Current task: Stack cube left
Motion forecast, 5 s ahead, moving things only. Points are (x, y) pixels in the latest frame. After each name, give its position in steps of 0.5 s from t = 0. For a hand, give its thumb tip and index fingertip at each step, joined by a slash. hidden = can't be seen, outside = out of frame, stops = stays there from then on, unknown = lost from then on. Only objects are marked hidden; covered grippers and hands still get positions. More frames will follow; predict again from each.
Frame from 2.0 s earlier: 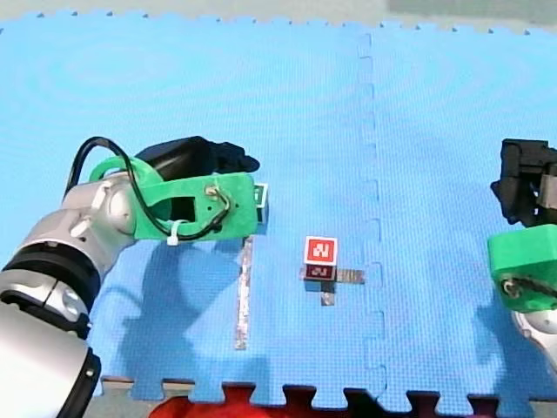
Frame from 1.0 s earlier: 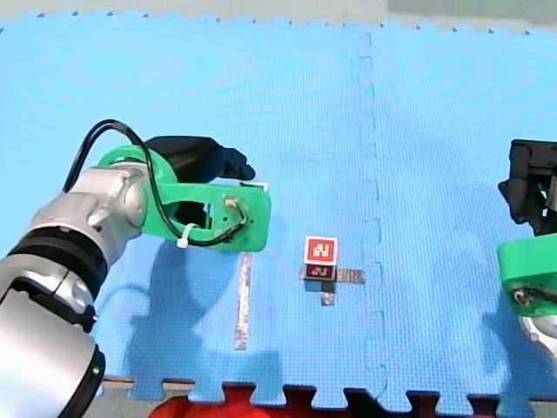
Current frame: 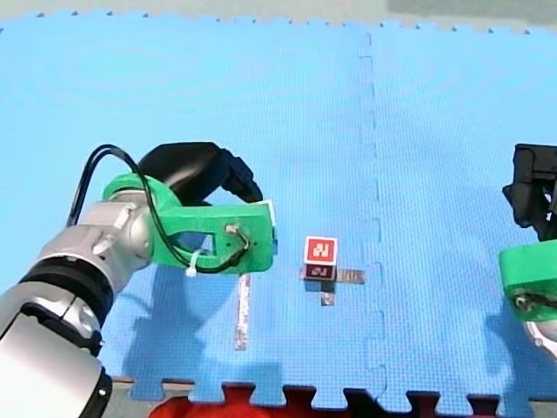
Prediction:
green marker cube: (259, 222) (258, 224) (257, 224) (264, 219) (279, 232) stops
left robot hand: (247, 235)/(259, 199) (244, 235)/(256, 201) (242, 232)/(255, 201) (249, 194)/(263, 176) (252, 179)/(264, 164) (252, 195)/(271, 147) (250, 212)/(278, 138) (255, 232)/(285, 153) (263, 244)/(291, 178) (267, 246)/(294, 198) (269, 245)/(294, 210)

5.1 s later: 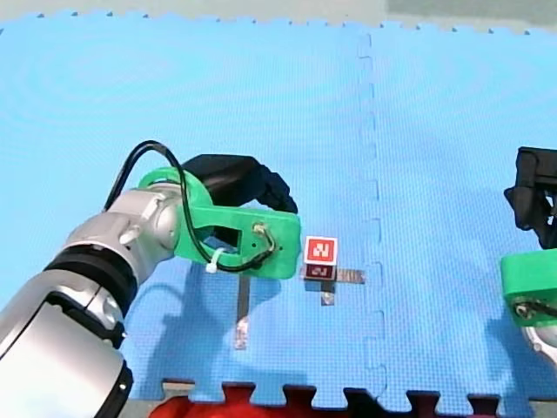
green marker cube: (279, 232) (284, 233) (276, 229) (277, 192) (280, 182) (284, 195) (304, 239) (295, 251) (276, 259) (239, 268) (230, 270)
left robot hand: (270, 245)/(294, 212) (272, 246)/(298, 215) (263, 242)/(292, 212) (263, 203)/(294, 172) (265, 191)/(298, 164) (268, 205)/(301, 178) (300, 230)/(320, 215) (307, 237)/(321, 233) (311, 236)/(328, 230) (317, 231)/(335, 221) (304, 224)/(327, 149)
right robot hand: (547, 247)/(524, 228) (550, 249)/(526, 228) (549, 252)/(525, 229) (548, 255)/(524, 234) (548, 254)/(524, 234) (548, 253)/(524, 233) (546, 254)/(522, 234) (546, 254)/(521, 236) stops

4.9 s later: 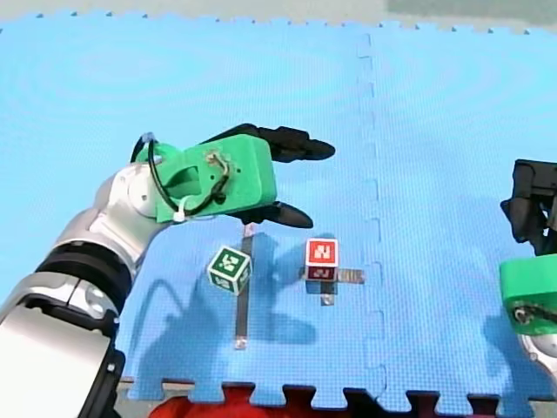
left robot hand: (311, 225)/(333, 152) (265, 221)/(284, 138) (232, 225)/(254, 154) (218, 224)/(240, 161) (221, 232)/(243, 167) (230, 250)/(251, 182) (223, 256)/(250, 185) (216, 263)/(249, 188) (205, 263)/(243, 191) (198, 264)/(239, 202) (191, 263)/(233, 205)
right robot hand: (543, 254)/(520, 240) (545, 253)/(522, 240) (549, 253)/(526, 238) (553, 253)/(531, 237) (555, 253)/(533, 235) (555, 251)/(540, 233) (555, 250)/(540, 232) (555, 249)/(540, 231) (555, 249)/(538, 230) (555, 248)/(536, 229) (555, 249)/(533, 232)

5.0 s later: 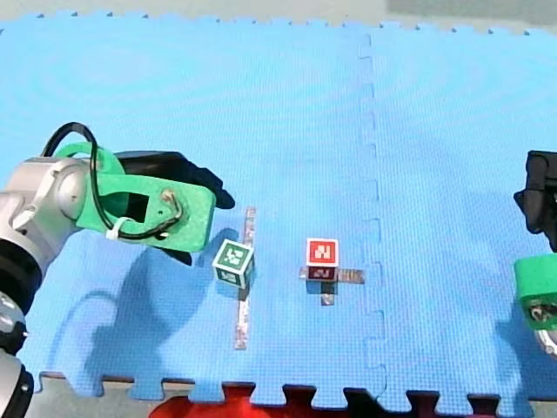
green marker cube: (233, 264) (233, 264) (235, 265) (236, 265) (233, 266) (235, 266) (236, 266) (237, 266) (238, 264) (244, 259) (244, 257)
left robot hand: (190, 263)/(231, 206) (216, 260)/(252, 198) (226, 267)/(261, 207) (234, 279)/(264, 220) (232, 284)/(267, 224) (231, 288)/(265, 231) (227, 287)/(263, 226) (226, 286)/(260, 228) (227, 283)/(258, 240) (230, 276)/(263, 239) (229, 274)/(262, 237)
right robot hand: (555, 249)/(533, 232) (555, 250)/(532, 232) (555, 249)/(534, 231) (555, 247)/(537, 228) (555, 247)/(539, 229) (555, 247)/(540, 229) (555, 247)/(540, 228) (555, 246)/(541, 228) (555, 245)/(544, 227) (555, 243)/(549, 224) (555, 244)/(552, 225)

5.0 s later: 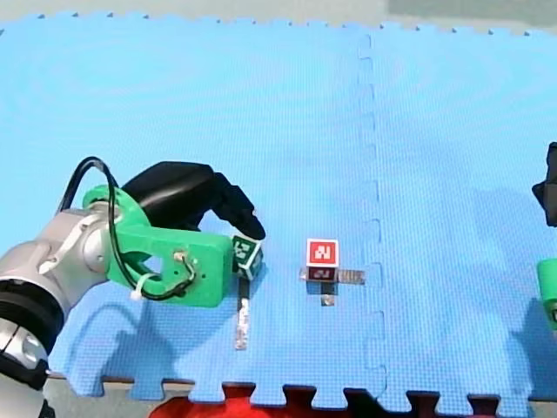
green marker cube: (244, 257) (249, 244) (271, 252) (288, 266) stops
left robot hand: (229, 273)/(262, 237) (237, 256)/(268, 224) (252, 222)/(274, 201) (265, 217)/(284, 200) (279, 223)/(298, 209) (273, 251)/(312, 173) (272, 255)/(309, 165) (269, 273)/(304, 189) (270, 284)/(300, 215) (274, 291)/(298, 234) (272, 294)/(300, 235)
right robot hand: (555, 244)/(552, 225) (555, 249)/(550, 230) (555, 253)/(545, 233) (555, 251)/(540, 233) (555, 249)/(538, 231) (555, 251)/(540, 233) (555, 253)/(542, 234) (555, 253)/(543, 234) stops

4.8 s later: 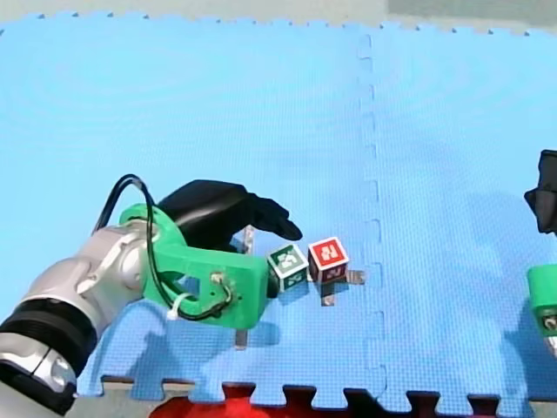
green marker cube: (288, 266) (288, 266) (287, 266) (287, 266) (287, 266) (287, 266) (288, 265) (290, 261) (291, 257) (286, 248) (279, 239)
left robot hand: (274, 293)/(299, 236) (271, 295)/(301, 233) (268, 294)/(300, 229) (268, 292)/(296, 225) (269, 292)/(298, 232) (271, 289)/(299, 242) (274, 286)/(302, 240) (278, 282)/(301, 238) (279, 279)/(300, 235) (273, 271)/(294, 227) (265, 262)/(288, 218)

